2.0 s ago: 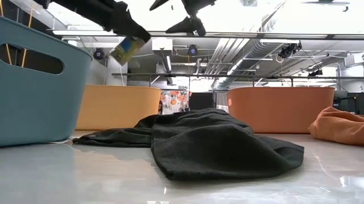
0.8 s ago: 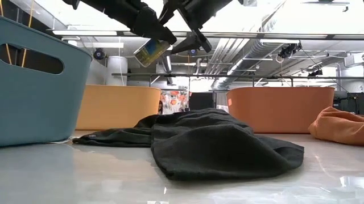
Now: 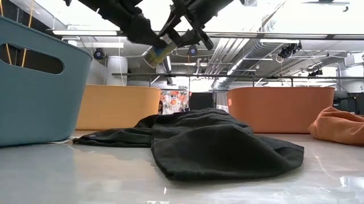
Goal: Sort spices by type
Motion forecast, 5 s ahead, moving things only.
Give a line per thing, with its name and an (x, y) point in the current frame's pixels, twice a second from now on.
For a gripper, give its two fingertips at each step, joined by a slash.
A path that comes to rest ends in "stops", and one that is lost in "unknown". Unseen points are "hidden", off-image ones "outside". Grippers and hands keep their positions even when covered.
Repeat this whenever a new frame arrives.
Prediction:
green spice jar with blue sticker: (160, 51) (157, 48) (145, 74) (155, 87) hidden hidden hidden hidden hidden hidden hidden
yellow plastic bin: (115, 108) (115, 108) (115, 108) (117, 107) (129, 108) stops
robot's left gripper: (161, 40)/(166, 46) (110, 58)/(118, 61) (103, 42)/(112, 35) (105, 39)/(112, 28) (105, 39)/(112, 28) (105, 39)/(112, 28) (105, 39)/(112, 28) (104, 39)/(112, 26) (120, 29)/(114, 9) (105, 9)/outside outside
robot's right gripper: (160, 38)/(170, 48) (156, 36)/(165, 46) (139, 69)/(149, 72) (147, 92)/(157, 94) (153, 97)/(162, 98) (153, 97)/(165, 100) (150, 96)/(164, 98) (147, 62)/(159, 67) (175, 48)/(183, 53) (228, 3)/(236, 15) (308, 9)/(315, 36)

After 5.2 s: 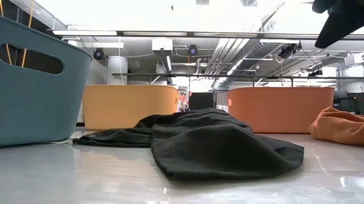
green spice jar with blue sticker: hidden hidden hidden hidden (18, 42) (156, 18) (142, 69) hidden hidden hidden hidden
robot's left gripper: outside outside outside outside outside outside (137, 70)/(138, 69) (139, 89)/(139, 88) (145, 97)/(143, 98) stops
robot's right gripper: (315, 16)/(319, 49) (294, 12)/(304, 45) (293, 10)/(302, 44) (293, 10)/(302, 44) (293, 10)/(301, 44) outside/(283, 31) (244, 36)/(262, 56) (245, 45)/(262, 61) (250, 13)/(263, 33) stops

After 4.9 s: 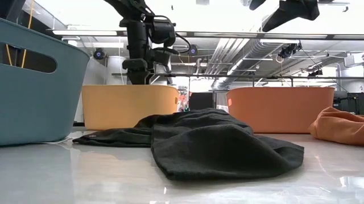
robot's left gripper: (145, 97)/(142, 98) (145, 76)/(145, 76) (174, 48)/(180, 36) (191, 10)/outside (192, 8)/outside outside outside stops
robot's right gripper: (251, 12)/(263, 32) (259, 6)/(270, 27) outside outside outside outside outside outside outside outside (312, 79)/(312, 79)

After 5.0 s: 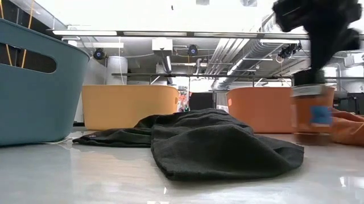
red spice jar with black cap: (311, 108) (254, 110) (254, 110) (254, 110) (254, 110) (254, 110) (254, 110) (254, 110) (244, 105) (197, 81) (150, 56)
robot's left gripper: outside outside outside (239, 49)/(242, 33) (247, 70)/(253, 60) (257, 83)/(267, 77) (250, 89)/(259, 85) (252, 94)/(262, 90) (260, 102)/(271, 99) (252, 66)/(259, 62) (152, 50)/(157, 47)
robot's right gripper: (312, 79)/(312, 79) (244, 79)/(244, 79) (229, 46)/(229, 46) (285, 13)/(285, 13) (284, 34)/(284, 34) (283, 35)/(283, 35) stops

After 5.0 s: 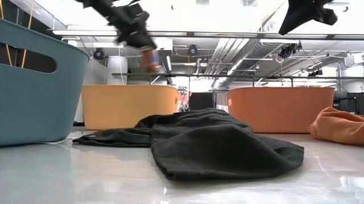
red spice jar with black cap: (150, 56) (133, 80) hidden hidden hidden hidden hidden hidden hidden hidden hidden
robot's left gripper: (152, 50)/(157, 47) (122, 70)/(129, 68) (130, 95)/(137, 94) (128, 100)/(137, 100) (128, 98)/(140, 96) (129, 90)/(141, 88) (124, 69)/(134, 64) (104, 90)/(113, 84) (106, 107)/(114, 103) (99, 111)/(106, 109) (106, 115)/(114, 116)
robot's right gripper: (281, 35)/(281, 35) (278, 35)/(278, 35) (277, 35)/(277, 35) (277, 34)/(277, 34) (277, 34)/(277, 34) (278, 35)/(278, 35) (262, 23)/(262, 23) (232, 31)/(233, 31) (229, 44)/(229, 44) (231, 48)/(231, 48) (232, 47)/(232, 47)

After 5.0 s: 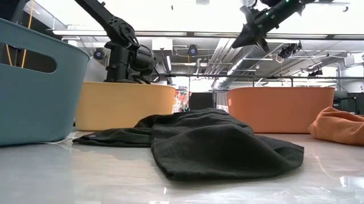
robot's left gripper: (106, 115)/(114, 116) (113, 102)/(122, 101) (108, 116)/(119, 117) (113, 116)/(122, 118) (114, 117)/(122, 118) (111, 123)/(118, 124) (119, 119)/(121, 119) (125, 101)/(127, 101) (151, 58)/(154, 55) (177, 1)/outside outside
robot's right gripper: (232, 47)/(232, 47) (232, 47)/(232, 47) (232, 47)/(232, 47) (232, 47)/(232, 47) (232, 47)/(232, 47) (232, 47)/(232, 47) (232, 47)/(232, 47) (232, 47)/(232, 47) (224, 32)/(224, 32) outside/(209, 12) outside/(191, 8)

